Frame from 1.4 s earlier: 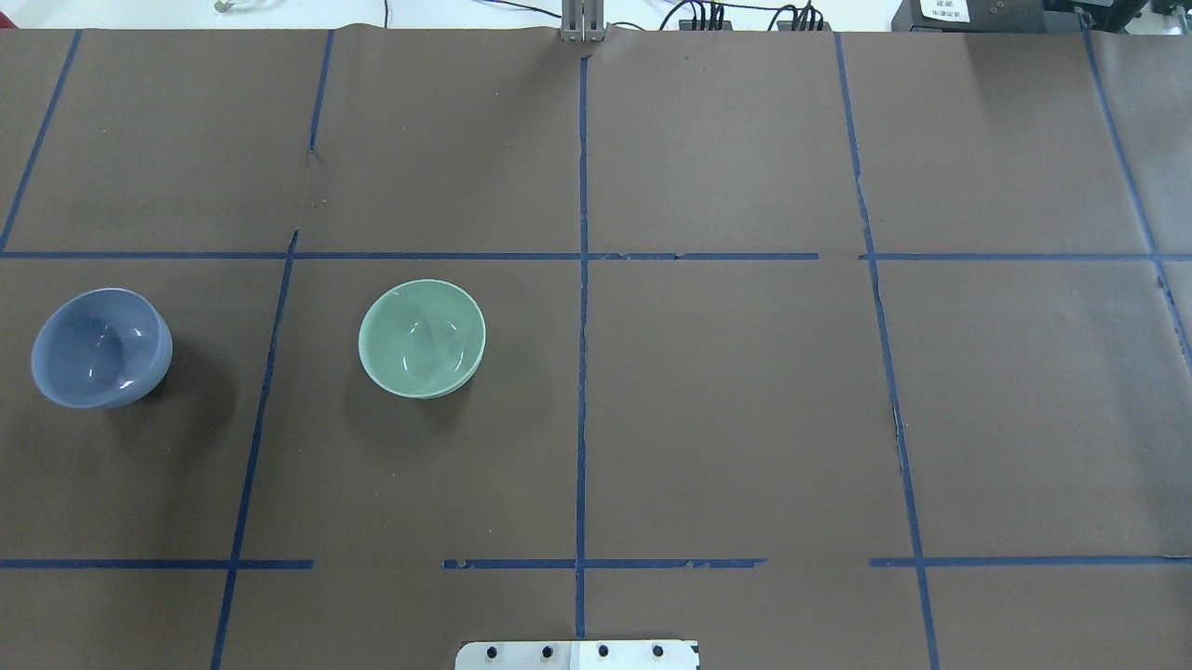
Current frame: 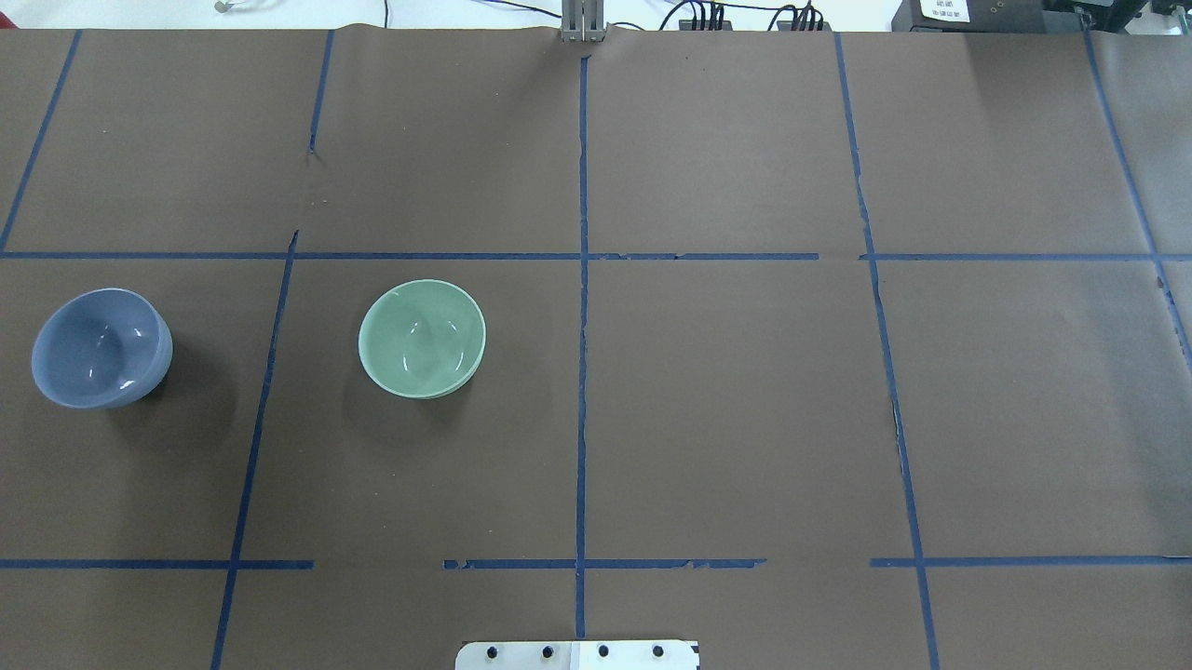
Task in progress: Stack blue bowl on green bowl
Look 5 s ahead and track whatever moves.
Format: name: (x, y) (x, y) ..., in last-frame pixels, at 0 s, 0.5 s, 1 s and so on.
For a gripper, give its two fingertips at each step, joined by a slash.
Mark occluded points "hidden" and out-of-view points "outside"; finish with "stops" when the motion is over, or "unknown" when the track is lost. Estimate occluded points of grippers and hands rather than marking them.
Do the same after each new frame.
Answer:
blue bowl: (102, 348) (102, 348) (102, 348) (102, 351) (76, 331) (12, 275) (49, 243) (217, 263) (351, 291) (397, 308) (407, 318)
black gripper: outside outside (74, 356)/(11, 369) (61, 352)/(37, 359) (26, 329)/(10, 335) outside outside (158, 282)/(140, 287) (299, 313)/(285, 319) (348, 330)/(335, 336) (361, 335)/(339, 344)

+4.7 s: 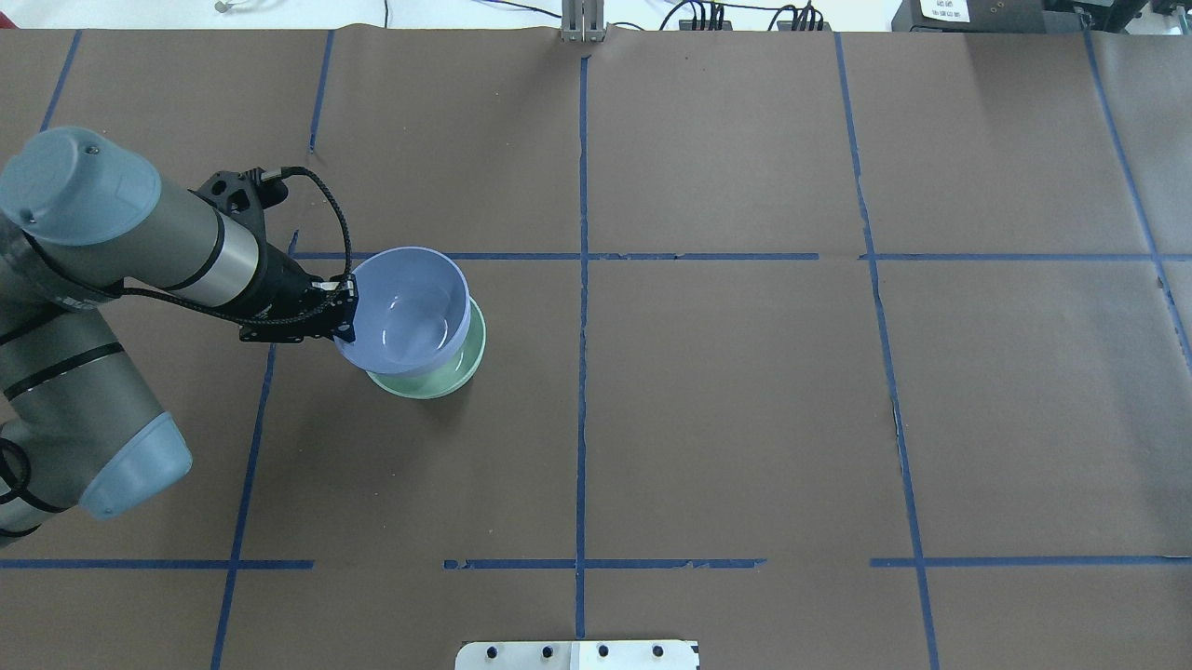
blue bowl: (402, 313) (412, 324) (419, 333) stops
black gripper: (354, 335)/(341, 341) (369, 333)/(333, 347) (377, 321)/(314, 343) (302, 274)/(224, 289) (190, 225)/(108, 227) outside outside outside outside outside outside

